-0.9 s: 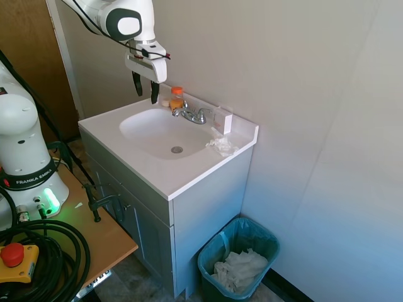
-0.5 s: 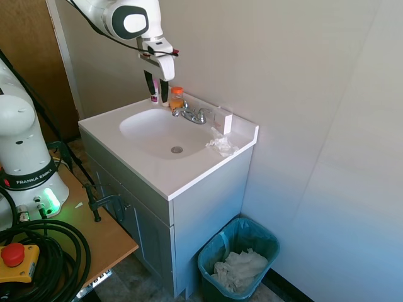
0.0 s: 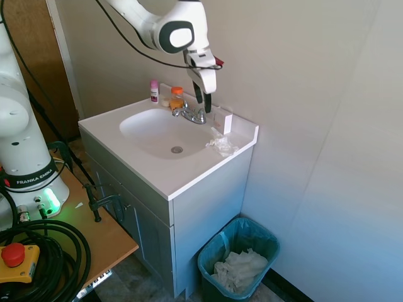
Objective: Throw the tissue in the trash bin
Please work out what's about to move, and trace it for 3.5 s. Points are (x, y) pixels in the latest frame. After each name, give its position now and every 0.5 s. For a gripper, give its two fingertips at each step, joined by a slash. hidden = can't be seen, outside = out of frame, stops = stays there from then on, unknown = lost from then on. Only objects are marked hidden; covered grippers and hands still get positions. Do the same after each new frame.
crumpled white tissue: (222, 145) (222, 145) (221, 145) (220, 144) (221, 140) (246, 140) (251, 161) (255, 183)
robot gripper with black fingers: (200, 103)/(208, 113) (216, 130)/(221, 140) (217, 137)/(222, 149) (217, 139)/(220, 147) (220, 139)/(220, 142) (243, 138)/(244, 141) (248, 159)/(249, 162) (252, 182)/(253, 184)

